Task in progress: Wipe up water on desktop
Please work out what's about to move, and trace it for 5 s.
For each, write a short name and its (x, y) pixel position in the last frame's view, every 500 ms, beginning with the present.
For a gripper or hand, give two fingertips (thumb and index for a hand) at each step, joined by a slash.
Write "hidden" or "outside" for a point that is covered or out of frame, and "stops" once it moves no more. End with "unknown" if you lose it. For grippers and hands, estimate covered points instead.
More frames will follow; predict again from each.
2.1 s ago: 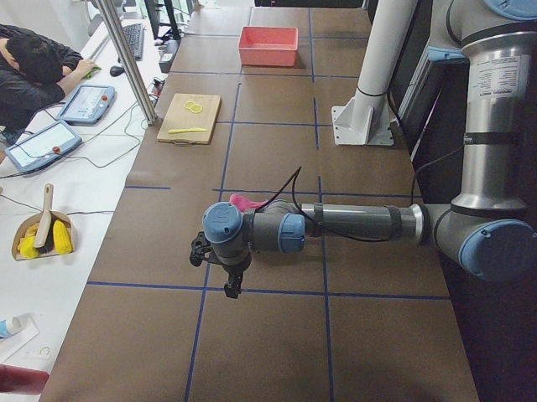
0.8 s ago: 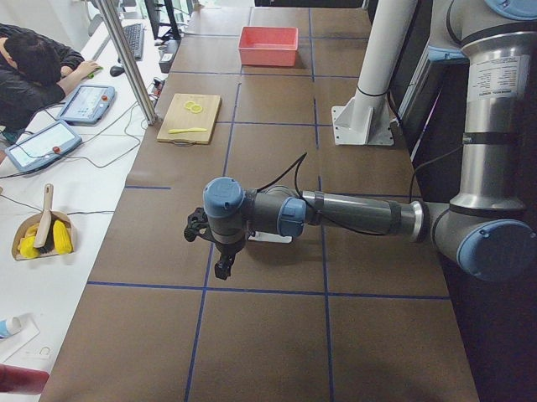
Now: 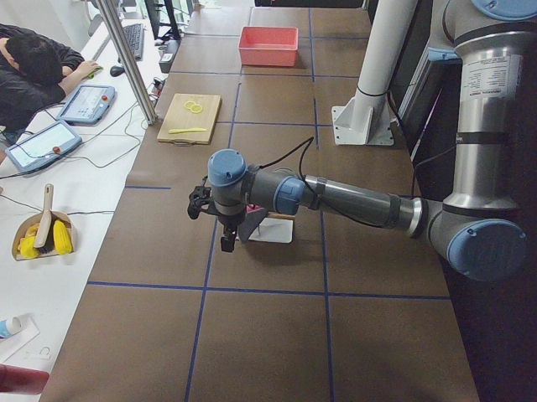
pink and gray cloth: (247, 218) (247, 218) (247, 218) (246, 217) (243, 215) (241, 213) (232, 193) (226, 165) (231, 141) (236, 117) (242, 97)
robot's left gripper: (231, 248)/(238, 221) (244, 224)/(248, 200) (250, 221)/(253, 200) (245, 219)/(247, 205) (245, 211)/(245, 208) (244, 208)/(244, 207) (232, 188)/(232, 187) (226, 153)/(225, 152) (238, 119)/(238, 118) (243, 96)/(242, 95) (242, 84)/(241, 83)
robot's right gripper: (276, 4)/outside (276, 4)/outside (276, 4)/outside (276, 4)/outside (277, 4)/outside (276, 3)/outside (273, 0)/outside (268, 6)/outside (257, 21)/(247, 15) (252, 44)/(240, 39) (258, 69)/(243, 61)

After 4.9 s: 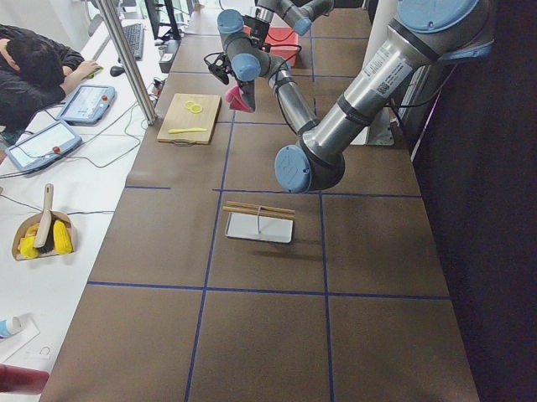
pink and gray cloth: (241, 98) (246, 92) (250, 88) (252, 88) hidden hidden hidden hidden (261, 84) (268, 93) (270, 103)
robot's left gripper: (242, 86)/(241, 86) (247, 79)/(246, 78) (251, 76)/(251, 76) (253, 77)/(252, 76) (255, 84)/(248, 76) (247, 113)/(240, 95) (232, 145)/(235, 126) (223, 201)/(235, 181) (238, 268)/(248, 240) (250, 285)/(257, 254) (251, 288)/(258, 258)
robot's right gripper: (257, 66)/(242, 59) (262, 75)/(247, 67) (262, 78)/(248, 70) (256, 77)/(253, 76) (255, 77)/(254, 77) (254, 75)/(254, 75) (258, 71)/(258, 71) (262, 68)/(262, 68) (266, 66)/(266, 66) (275, 81)/(275, 81) (274, 103)/(274, 103)

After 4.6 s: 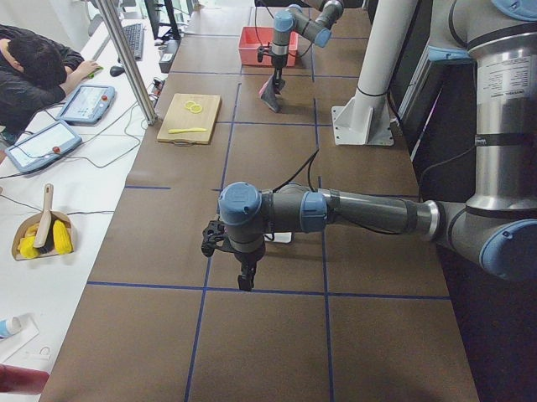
pink and gray cloth: (269, 95) (270, 106) (271, 109) (272, 98) (274, 87) (269, 84) (262, 84) (258, 76) (260, 49) (262, 23) (265, 28)
robot's right gripper: (277, 86)/(277, 86) (273, 107)/(273, 107) (274, 103)/(274, 103) (279, 80)/(279, 80) (278, 82)/(278, 82) (276, 100)/(276, 100) (270, 94)/(270, 94) (262, 62)/(262, 62) (260, 27)/(260, 27) (267, 6)/(267, 6) (271, 4)/(271, 3)

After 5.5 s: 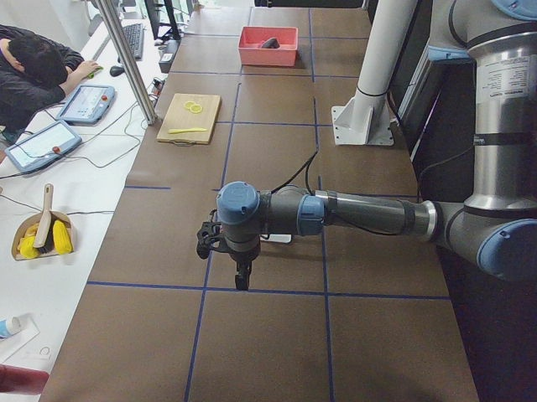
human hand on the left: outside outside (50, 77)/(46, 81) (51, 77)/(47, 82) (52, 77)/(47, 80) (47, 60)/(41, 60) (43, 43)/(35, 39) (39, 26)/(29, 18) (39, 26)/(29, 18) stops
robot's right gripper: (272, 6)/outside (271, 4)/outside (277, 5)/outside (285, 10)/(285, 2) stops

